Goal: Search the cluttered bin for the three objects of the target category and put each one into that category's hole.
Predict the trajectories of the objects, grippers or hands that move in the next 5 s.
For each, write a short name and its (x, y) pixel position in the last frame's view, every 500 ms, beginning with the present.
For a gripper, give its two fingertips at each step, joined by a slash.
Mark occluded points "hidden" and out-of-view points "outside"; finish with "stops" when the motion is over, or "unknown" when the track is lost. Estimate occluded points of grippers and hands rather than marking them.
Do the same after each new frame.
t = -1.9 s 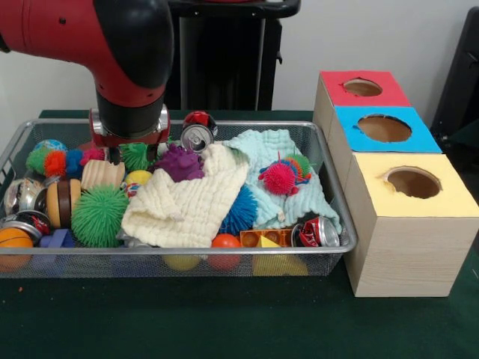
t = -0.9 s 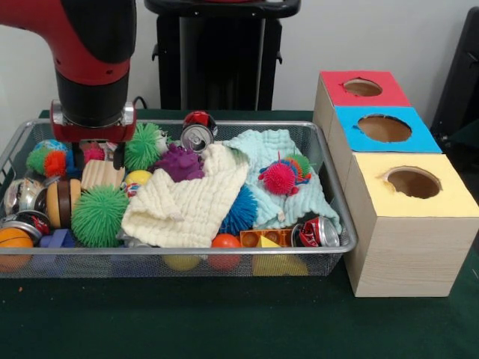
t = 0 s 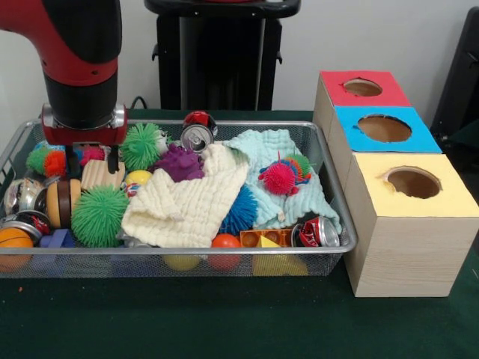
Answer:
crumpled polka-dot paper: (139, 199) (139, 199) (139, 199) (139, 199) (139, 199) (139, 199) (139, 199) (139, 199) (138, 197) (132, 182) (127, 166)
gripper: (105, 171)/(76, 173) (108, 184)/(79, 185) (126, 188)/(99, 191) (133, 191)/(106, 194) (144, 191)/(118, 195) (145, 193)/(118, 197) (138, 196)/(125, 198) (137, 200)/(137, 200) (136, 197)/(136, 197) (120, 159)/(120, 159) (125, 140)/(125, 140)

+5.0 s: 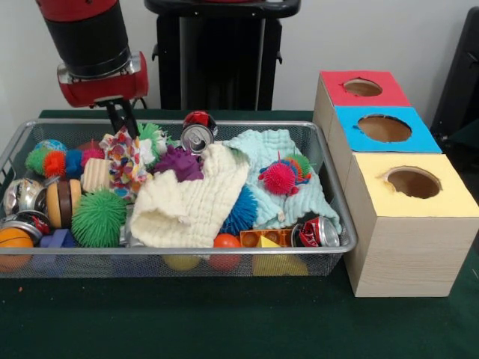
crumpled polka-dot paper: (127, 166) (165, 151) (188, 121) (216, 80) (292, 63) (350, 68) (370, 97) (370, 133) (370, 155) (398, 156) (443, 150)
gripper: (125, 139)/(125, 139) (157, 119)/(157, 119) (184, 84)/(184, 84) (211, 40)/(211, 40) (288, 18)/(288, 18) (353, 22)/(353, 22) (376, 58)/(376, 58) (375, 100)/(375, 100) (378, 122)/(378, 122) (408, 121)/(408, 121) (454, 111)/(454, 111)

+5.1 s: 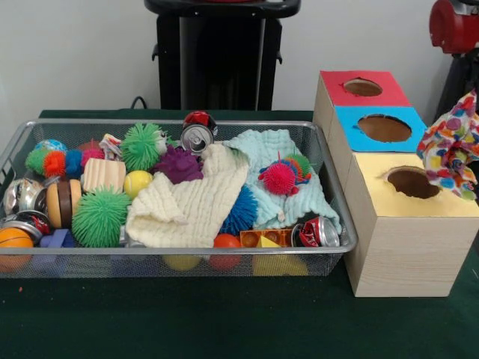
crumpled polka-dot paper: (452, 148) (448, 147) (415, 159) (414, 168) (421, 164) (427, 160) (430, 158) (430, 156) (421, 158) (417, 159) (412, 168)
gripper: (462, 109)/(462, 109) (459, 107)/(459, 107) (425, 119)/(425, 119) (417, 133)/(417, 133) (428, 136)/(428, 136) (443, 131)/(443, 131) (449, 129)/(449, 129) (447, 126)/(447, 126) (429, 126)/(429, 126) (411, 129)/(411, 129) (397, 142)/(397, 142)

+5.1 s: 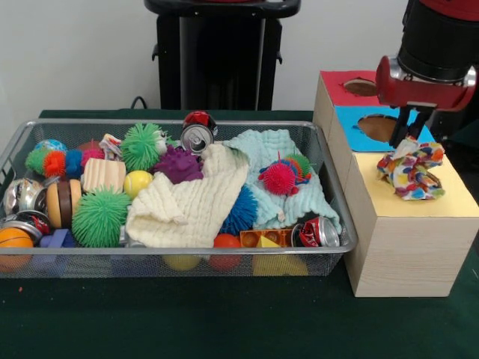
crumpled polka-dot paper: (411, 170) (414, 187) (418, 190) (422, 188) (450, 150) (470, 127) (473, 118) (459, 126) (447, 136) (441, 146) (433, 166)
gripper: (397, 147)/(397, 147) (400, 170)/(400, 170) (412, 176)/(412, 176) (419, 173)/(419, 173) (448, 120)/(448, 120) outside outside (465, 85)/(465, 85) (447, 98)/(447, 98) (442, 105)/(442, 105) (429, 133)/(429, 133)

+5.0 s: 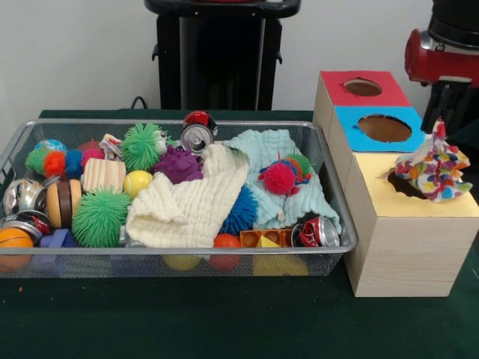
crumpled polka-dot paper: (433, 165) (425, 170) (423, 173) (421, 179) (428, 192) (436, 202) (438, 205) (436, 201) (423, 198) (410, 194) (410, 187)
gripper: (429, 133)/(429, 133) (406, 146)/(406, 146) (398, 153)/(398, 153) (391, 166)/(391, 166) (386, 195)/(386, 195) (397, 207)/(397, 207) (395, 209)/(395, 209) (392, 206)/(392, 206) (388, 180)/(388, 180) (382, 164)/(382, 164) (393, 154)/(393, 154)

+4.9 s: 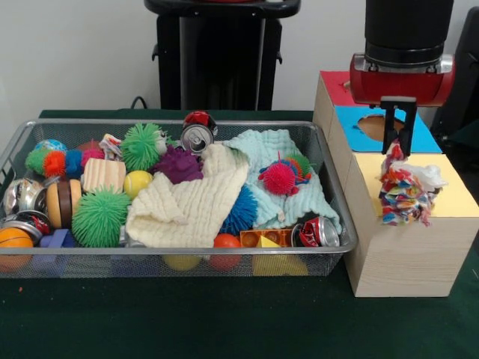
crumpled polka-dot paper: (410, 188) (412, 179) (414, 174) (417, 169) (419, 164) (420, 158) (420, 150) (418, 151) (415, 150) (414, 141) (422, 137)
gripper: (389, 157)/(389, 157) (402, 151)/(402, 151) (407, 146)/(407, 146) (406, 139)/(406, 139) (408, 136)/(408, 136) (408, 128)/(408, 128) (406, 113)/(406, 113) (405, 114)/(405, 114) (395, 118)/(395, 118) (393, 106)/(393, 106) (403, 104)/(403, 104)

